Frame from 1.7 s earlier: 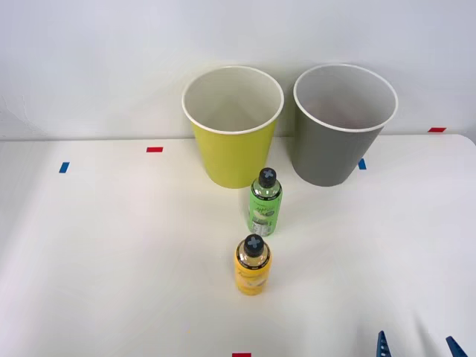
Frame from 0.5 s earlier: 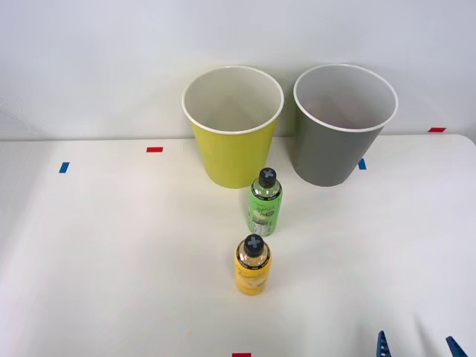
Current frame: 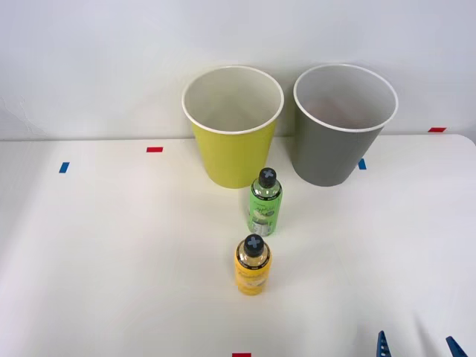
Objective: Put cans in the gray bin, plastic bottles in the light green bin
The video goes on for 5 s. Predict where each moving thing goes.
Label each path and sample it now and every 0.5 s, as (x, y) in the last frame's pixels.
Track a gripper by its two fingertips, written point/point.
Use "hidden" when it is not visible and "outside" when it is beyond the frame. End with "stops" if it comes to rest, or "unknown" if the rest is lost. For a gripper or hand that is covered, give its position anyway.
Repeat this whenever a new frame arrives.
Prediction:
robot's right gripper: (385, 336)/(447, 341) (385, 336)/(447, 341) (382, 340)/(443, 345) (364, 340)/(419, 327) (334, 337)/(389, 312) (310, 329)/(359, 294) (290, 316)/(336, 279) (262, 297)/(306, 262) (240, 277)/(284, 244) (229, 265)/(272, 233) (228, 259)/(266, 230)

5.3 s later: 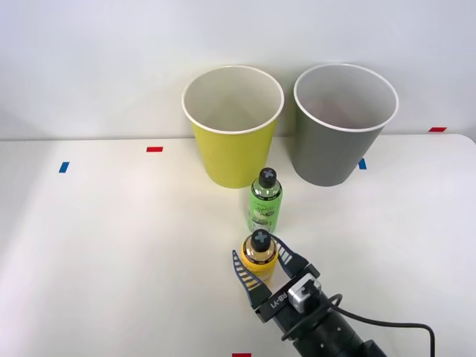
yellow plastic bottle with black cap: (258, 260) (258, 265) (246, 241) (234, 188) (225, 126) (225, 70) (218, 35) (221, 24) (222, 51) (229, 127) (234, 134)
robot's right gripper: (238, 251)/(257, 236) (244, 250)/(252, 243) (230, 226)/(239, 219) (216, 173)/(226, 167) (204, 99)/(215, 93) (205, 48)/(216, 43) (199, 11)/(210, 8) (206, 4)/(215, 1) (196, 10)/(231, 1) (192, 8)/outside (218, 28)/(271, 3)

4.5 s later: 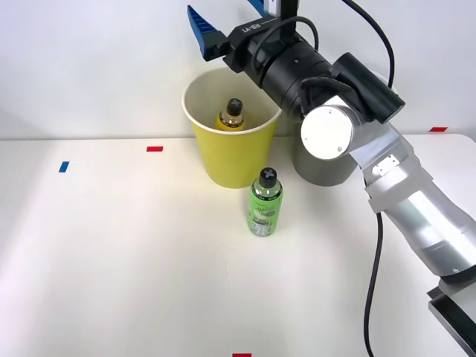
yellow plastic bottle with black cap: (230, 132) (235, 134) (240, 136) stops
robot's right gripper: (192, 8)/outside (222, 32)/(275, 6) (286, 94)/(337, 77) (346, 138)/(398, 128) (375, 173)/(430, 165) (379, 186)/(441, 177) (379, 199)/(441, 189) (375, 203)/(437, 192) (377, 225)/(435, 224) (381, 258)/(439, 259) (382, 282)/(440, 283)

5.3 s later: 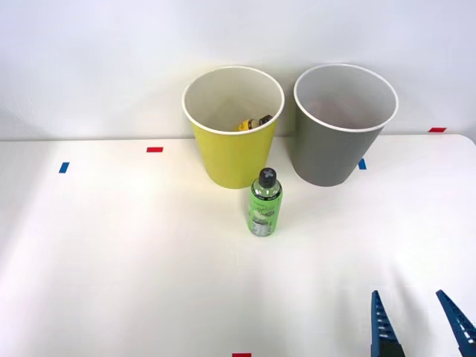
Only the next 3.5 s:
robot's right gripper: (377, 297)/(436, 296) (366, 322)/(429, 314) (365, 320)/(425, 303) (365, 322)/(423, 302) (364, 326)/(422, 307) stops

